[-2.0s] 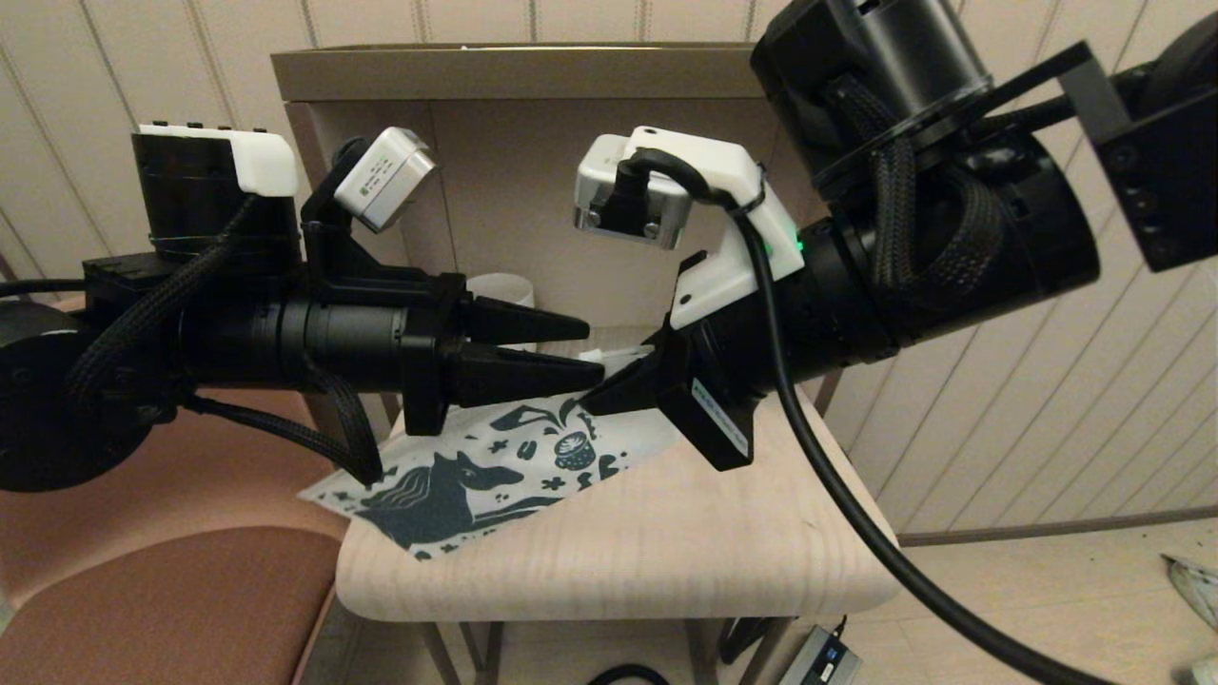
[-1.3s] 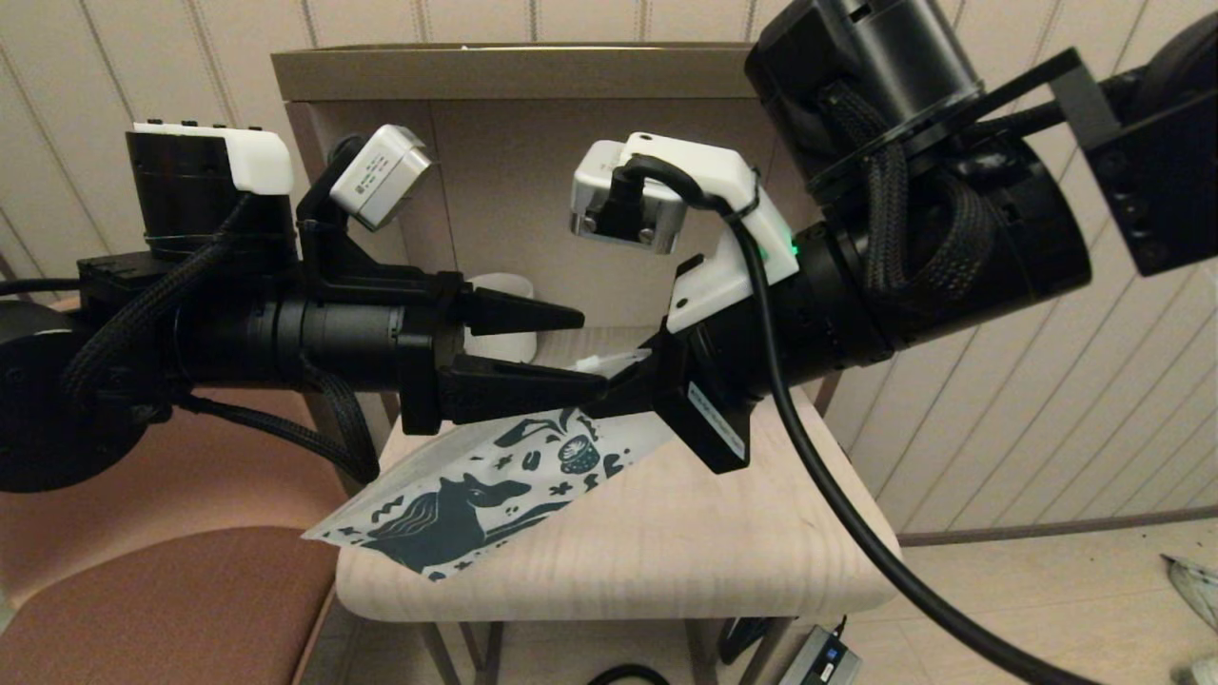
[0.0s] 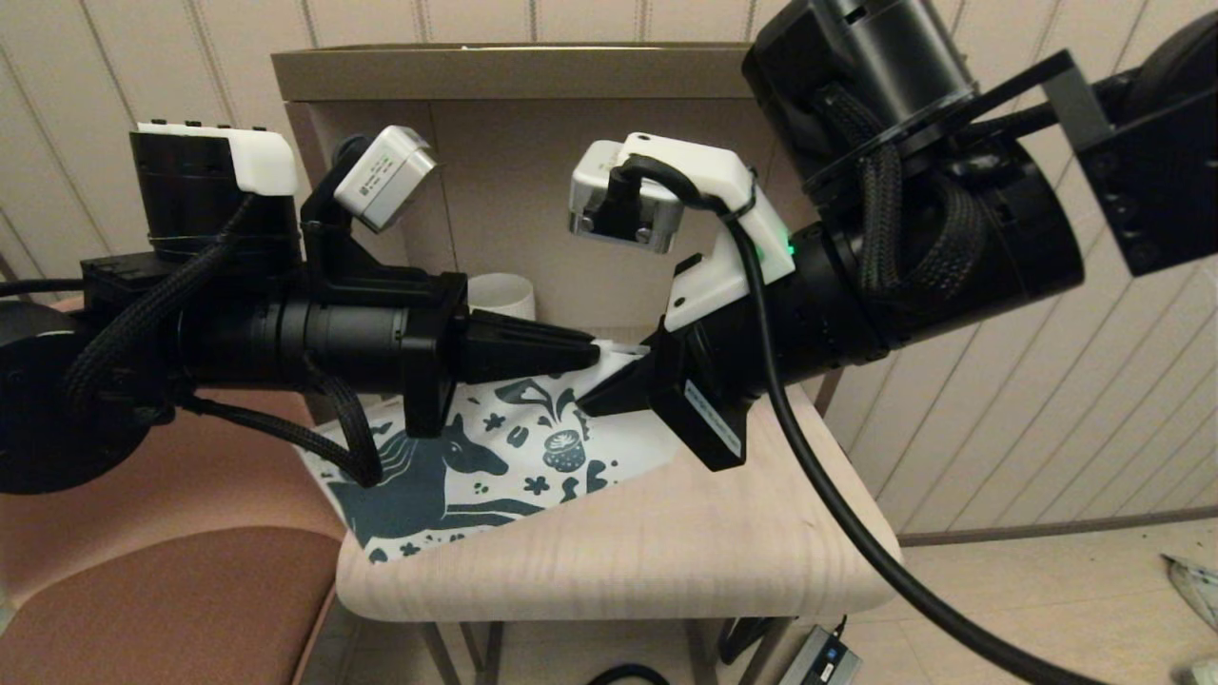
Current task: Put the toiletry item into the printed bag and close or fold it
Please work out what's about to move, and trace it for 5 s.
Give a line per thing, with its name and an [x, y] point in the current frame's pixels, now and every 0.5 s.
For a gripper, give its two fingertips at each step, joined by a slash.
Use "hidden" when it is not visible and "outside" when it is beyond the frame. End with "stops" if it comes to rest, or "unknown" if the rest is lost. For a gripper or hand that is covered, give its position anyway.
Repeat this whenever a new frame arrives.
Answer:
white printed zipper bag: [485, 443] [500, 447] [514, 450] [545, 443] [553, 434] [545, 432] [535, 438] [524, 443] [519, 445] [518, 443] [516, 434]
robot's left gripper: [588, 333]/[591, 343] [590, 341]/[590, 343] [591, 342]/[592, 344] [590, 344]/[591, 346] [590, 344]/[590, 345] [585, 329]/[594, 353] [582, 313]/[602, 366] [584, 312]/[608, 377] [583, 308]/[609, 378] [584, 311]/[606, 368] [597, 335]/[598, 337]
robot's right gripper: [575, 413]/[576, 409] [569, 413]/[571, 409] [590, 403]/[591, 398] [623, 388]/[625, 384] [630, 383]/[631, 378] [626, 394]/[627, 390] [608, 401]/[609, 396] [597, 396]/[598, 392] stops

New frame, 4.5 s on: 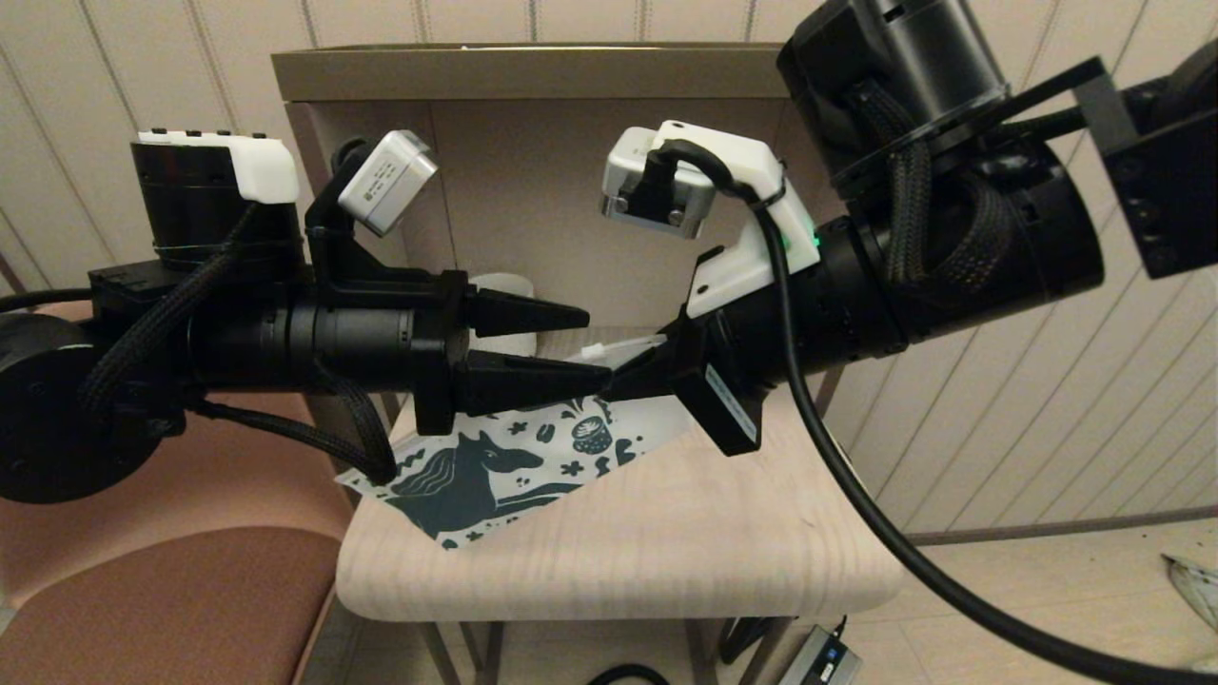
white printed zipper bag: [518, 443] [516, 434] [514, 432] [517, 429] [534, 420] [533, 420] [531, 439] stops
robot's left gripper: [584, 312]/[605, 364] [597, 335]/[598, 337] [597, 336]/[598, 338] [596, 341]/[597, 343] [597, 340]/[598, 342] [594, 334]/[598, 344] [587, 312]/[609, 360] [585, 308]/[614, 372] [587, 309]/[619, 381] [592, 317]/[609, 353] [600, 337]/[601, 340]
robot's right gripper: [592, 396]/[594, 392] [590, 394]/[592, 390] [588, 397]/[590, 393] [597, 392]/[599, 388] [612, 377]/[613, 373] [610, 383]/[612, 379] [606, 397]/[607, 393] [598, 398]/[600, 394] stops

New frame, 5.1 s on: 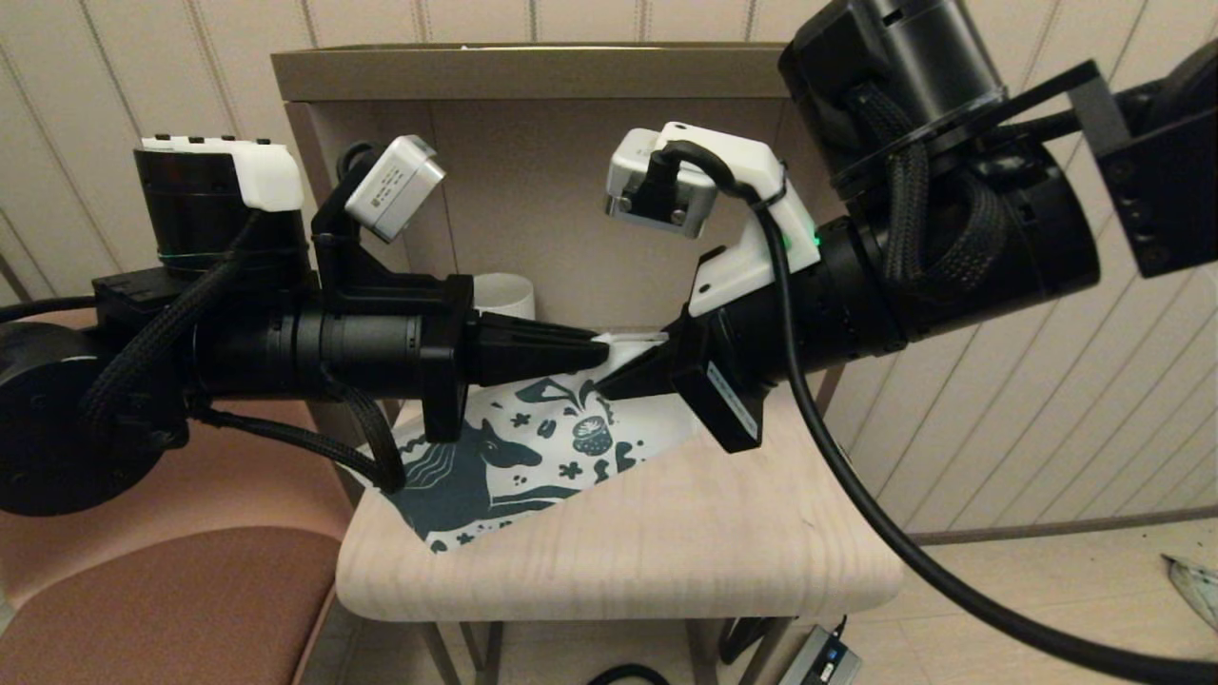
white printed zipper bag: [525, 436] [578, 409] [609, 388] [634, 370] [660, 348] [687, 320] [712, 295] [733, 277] [751, 263] [760, 255] [763, 255]
robot's left gripper: [600, 338]/[601, 341] [600, 342]/[601, 345] [600, 344]/[601, 347] [600, 347]/[602, 350] [601, 350]/[602, 353] [604, 360]/[605, 363] [606, 367]/[607, 370] [608, 376]/[609, 379] stops
robot's right gripper: [594, 393]/[596, 389] [612, 373]/[614, 369] [649, 336]/[651, 332] [674, 316]/[676, 312] [700, 289]/[702, 285] [718, 258]/[720, 255] [740, 240]/[741, 236] [765, 219]/[767, 216] [784, 205]/[785, 202] [798, 194]/[800, 191] [799, 196]/[800, 192]

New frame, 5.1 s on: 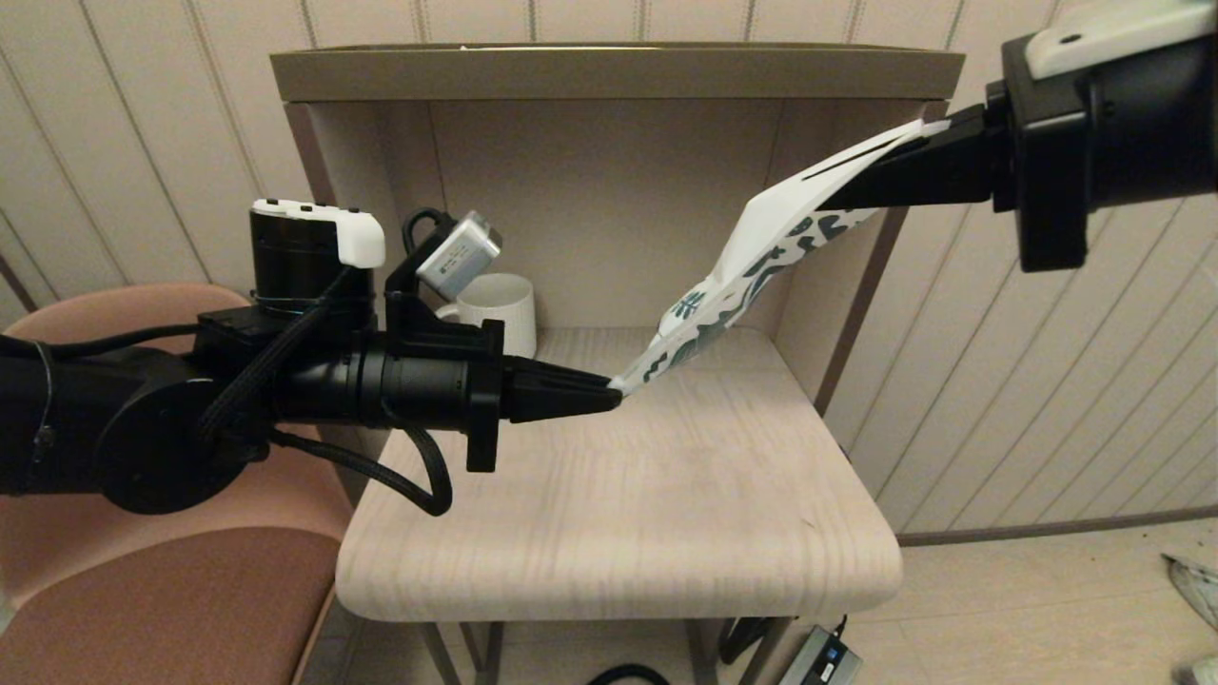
white printed zipper bag: [763, 255] [744, 294] [714, 297] [698, 307] [657, 320] [652, 353] [647, 387] [649, 424] stops
robot's left gripper: [611, 382]/[612, 385] [610, 379]/[611, 382] [602, 360]/[619, 401] [566, 317]/[591, 372] [507, 253]/[533, 308] [505, 250]/[533, 309] [505, 253]/[534, 313] [506, 254]/[535, 316] [494, 276]/[517, 330] [264, 327]/[265, 328] outside
robot's right gripper: [797, 196]/[799, 193] [779, 219]/[781, 215] [773, 226]/[775, 223] [767, 244]/[769, 242] [708, 278]/[710, 278] [682, 342]/[684, 342] [671, 348]/[683, 346] [664, 351]/[708, 345] [741, 342]/[789, 334] [928, 351]/[931, 350] outside

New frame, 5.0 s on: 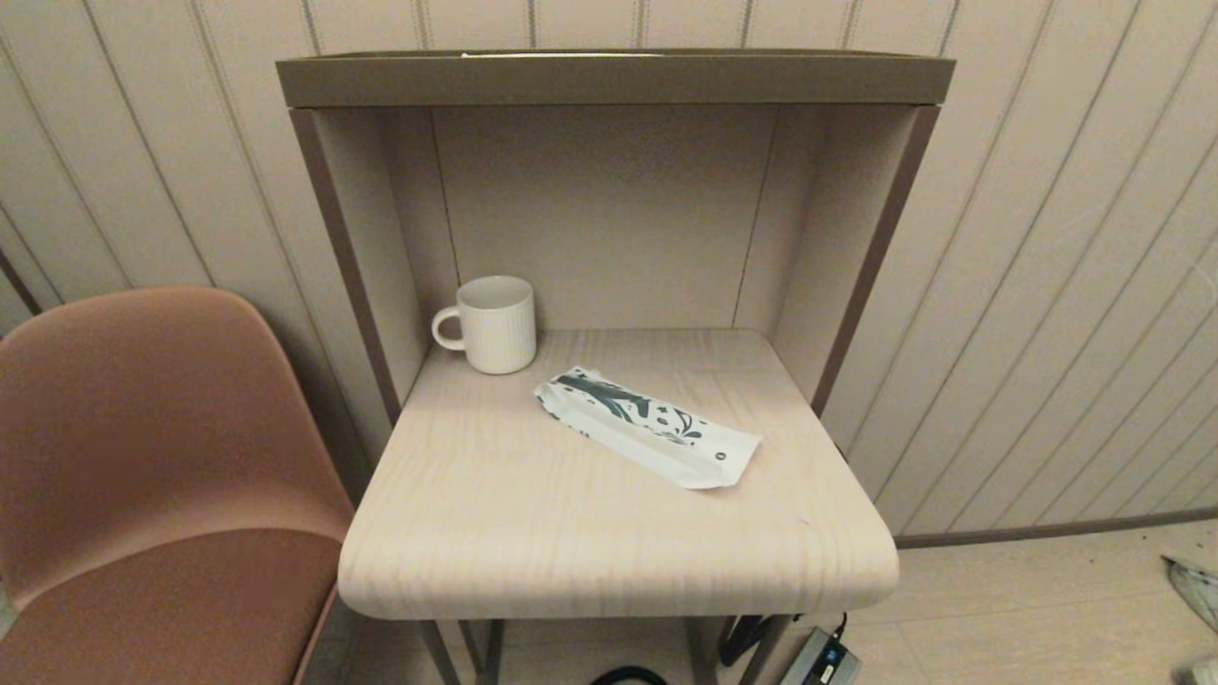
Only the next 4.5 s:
robot's right gripper: outside outside [1183, 672]/[1187, 671] [1159, 679]/[1163, 678] outside outside outside outside stops

